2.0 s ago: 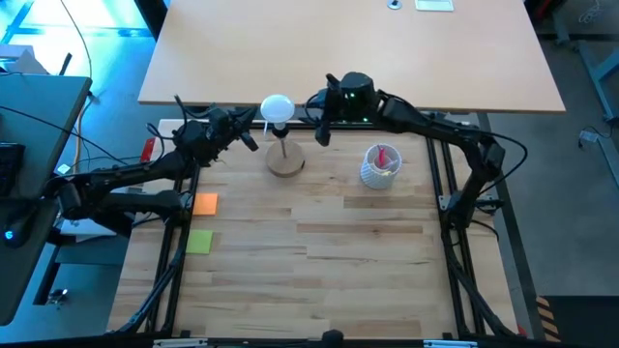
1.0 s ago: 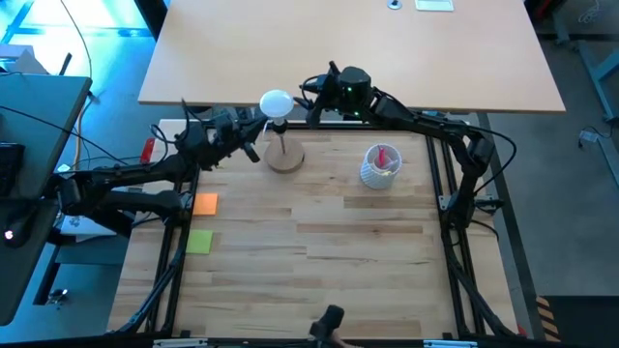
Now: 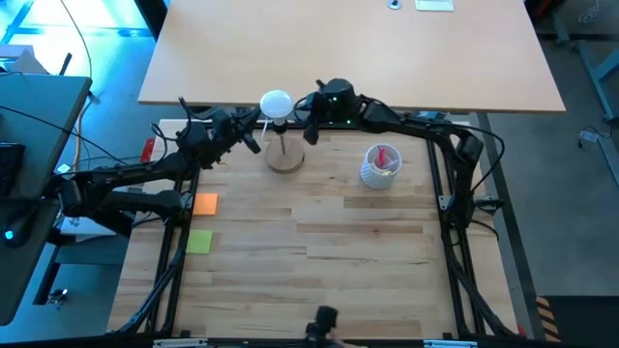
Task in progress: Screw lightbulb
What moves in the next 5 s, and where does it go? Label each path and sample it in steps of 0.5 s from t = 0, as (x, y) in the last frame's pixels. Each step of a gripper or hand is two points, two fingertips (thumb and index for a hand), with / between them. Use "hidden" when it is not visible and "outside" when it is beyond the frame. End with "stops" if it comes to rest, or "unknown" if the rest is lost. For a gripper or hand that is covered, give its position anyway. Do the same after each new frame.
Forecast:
white light bulb: (277, 105) (277, 105) (280, 105) (281, 104) (282, 104) (285, 107) (285, 107) (283, 107) (280, 105) (285, 117) (300, 147)
robot's left gripper: (260, 109)/(260, 109) (256, 106)/(256, 106) (268, 115)/(268, 115) (259, 110)/(259, 110) (269, 113)/(269, 113) (271, 116)/(271, 116) (270, 115)/(270, 115) (270, 115)/(270, 115) (269, 114)/(269, 114) (269, 114)/(269, 114) (256, 122)/(256, 122)
robot's right gripper: (292, 120)/(295, 110) (301, 105)/(303, 99) (295, 95)/(296, 94) (307, 97)/(307, 95) (300, 100)/(301, 99) (301, 98)/(302, 97) (304, 105)/(305, 103) (294, 130)/(295, 119) (278, 128)/(279, 116) (273, 122)/(273, 115) (288, 120)/(289, 112)

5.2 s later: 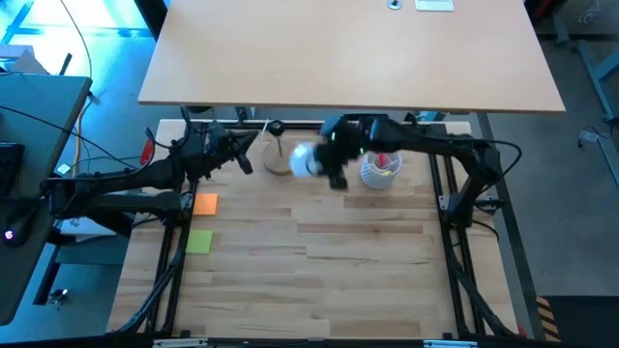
white light bulb: (307, 159) (364, 206) (388, 224) stops
robot's left gripper: (257, 130)/(257, 130) (263, 146)/(263, 146) (264, 154)/(264, 154) (259, 160)/(259, 160) (246, 162)/(246, 162) (235, 175)/(235, 175) (243, 194)/(243, 194) stops
robot's right gripper: (312, 166)/(312, 158) (386, 235)/(388, 228) (405, 236)/(411, 226) (395, 226)/(399, 214) (383, 196)/(380, 189) (394, 194)/(393, 192) (391, 213)/(390, 211) (388, 211)/(388, 210) (403, 233)/(402, 231) (403, 235)/(402, 234) (388, 202)/(387, 200)

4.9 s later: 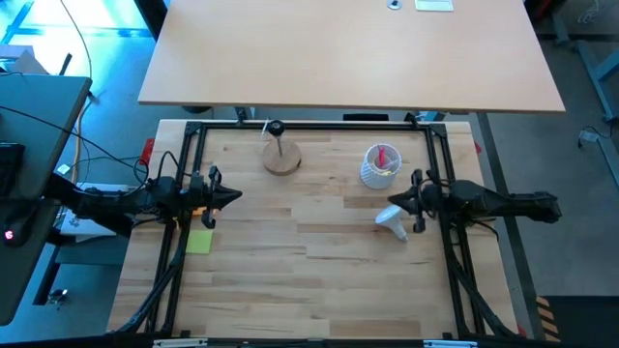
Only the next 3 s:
human hand: outside outside outside outside (24, 255)/(3, 256) (28, 227)/(12, 214) (29, 224)/(14, 209)

